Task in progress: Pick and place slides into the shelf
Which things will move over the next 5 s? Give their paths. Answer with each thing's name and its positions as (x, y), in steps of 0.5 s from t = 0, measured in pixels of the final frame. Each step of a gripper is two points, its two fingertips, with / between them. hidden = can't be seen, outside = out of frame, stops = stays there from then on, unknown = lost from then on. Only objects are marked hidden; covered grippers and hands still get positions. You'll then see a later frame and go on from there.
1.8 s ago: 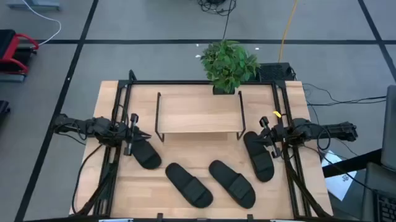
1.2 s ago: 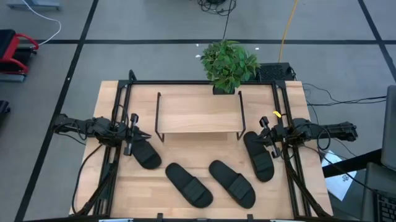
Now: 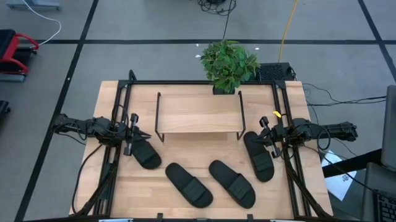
robot's left gripper: (151, 136)/(151, 137) (151, 136)/(151, 137) (151, 136)/(151, 137) (151, 136)/(151, 137) (151, 136)/(151, 137) (151, 136)/(151, 137) (150, 134)/(149, 135) (147, 131)/(147, 133) (146, 123)/(146, 124) (148, 130)/(149, 130) (144, 147)/(144, 148)

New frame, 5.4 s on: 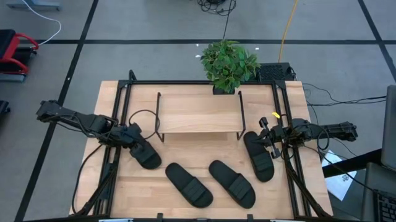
black slide sandal: (142, 149) (142, 149) (142, 149) (141, 149) (139, 145) (139, 128) (147, 107) (161, 89) (172, 83) (175, 96) (173, 106)
robot's left gripper: (140, 145)/(144, 150) (138, 142)/(146, 150) (144, 147)/(150, 156) (145, 153)/(149, 160) (145, 159)/(145, 160) (144, 140)/(144, 140) (159, 121)/(159, 121) (167, 103)/(167, 103) (181, 98)/(181, 98) (178, 113)/(178, 113) (171, 121)/(171, 121)

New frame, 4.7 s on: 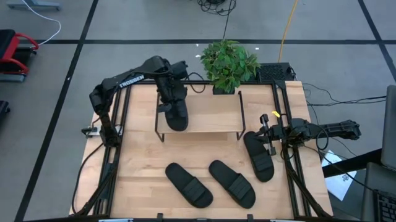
black slide sandal: (175, 102) (172, 109) (174, 111) (177, 111) (178, 111) (177, 108) stops
robot's left gripper: (175, 117)/(175, 117) (172, 122)/(172, 122) (174, 123)/(174, 123) (178, 119)/(177, 122) (178, 116)/(176, 124) (177, 115)/(175, 124) (177, 115)/(175, 122) (176, 110)/(174, 118) (176, 109)/(173, 119) (176, 108)/(173, 117) (177, 100)/(173, 109)

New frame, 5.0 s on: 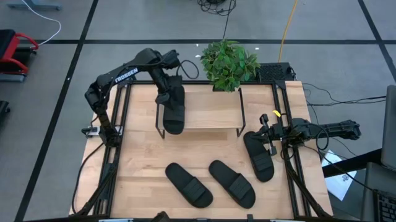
robot's left gripper: (177, 100)/(173, 109) (169, 80)/(164, 93) (149, 91)/(149, 92) (140, 91)/(140, 91) (153, 122)/(153, 122) (158, 120)/(158, 120) stops
robot's right gripper: (249, 137)/(249, 137) (249, 137)/(249, 137) (249, 137)/(249, 137) (249, 137)/(249, 137) (249, 137)/(249, 137) (252, 135)/(252, 135) (247, 139)/(247, 139) (257, 161)/(257, 161) (262, 165)/(262, 165) (262, 168)/(262, 168) (268, 164)/(268, 164)

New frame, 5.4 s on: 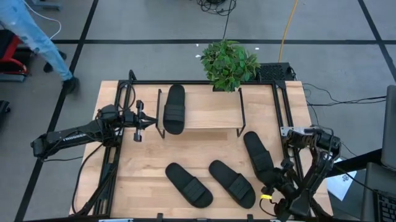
black slide sandal: (259, 157) (259, 157) (259, 157) (259, 157) (259, 157) (259, 157) (259, 157) (259, 157) (258, 157) (256, 157) (250, 155)
robot's right gripper: (267, 165)/(267, 165) (260, 177)/(260, 177) (263, 163)/(263, 163) (268, 149)/(268, 149) (263, 151)/(263, 149) (260, 153)/(259, 145) (260, 157)/(259, 151) (260, 162)/(260, 157) (254, 162)/(254, 162) (258, 170)/(258, 170) (252, 161)/(252, 161)

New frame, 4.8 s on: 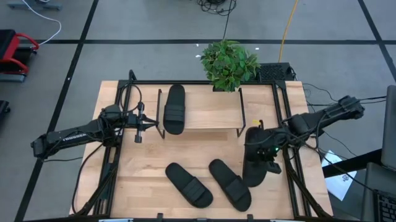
black slide sandal: (255, 157) (244, 150) (234, 142) (230, 130) (230, 126) (226, 120) (219, 118) (217, 116) (217, 113) (214, 111) (207, 113)
robot's left gripper: (159, 124)/(159, 125) (159, 124)/(159, 125) (159, 124)/(159, 125) (159, 124)/(159, 125) (159, 124)/(159, 125) (158, 131)/(157, 132) (154, 132)/(154, 133) (175, 133)/(175, 134) (184, 134)/(184, 135) (186, 135)/(186, 138) (188, 127)/(187, 130)
robot's right gripper: (254, 166)/(254, 166) (243, 159)/(243, 159) (231, 148)/(231, 148) (226, 136)/(226, 136) (225, 131)/(225, 131) (224, 133)/(224, 133) (217, 131)/(217, 131) (211, 122)/(211, 122) (213, 114)/(213, 114) (212, 113)/(212, 112) (201, 115)/(201, 115)

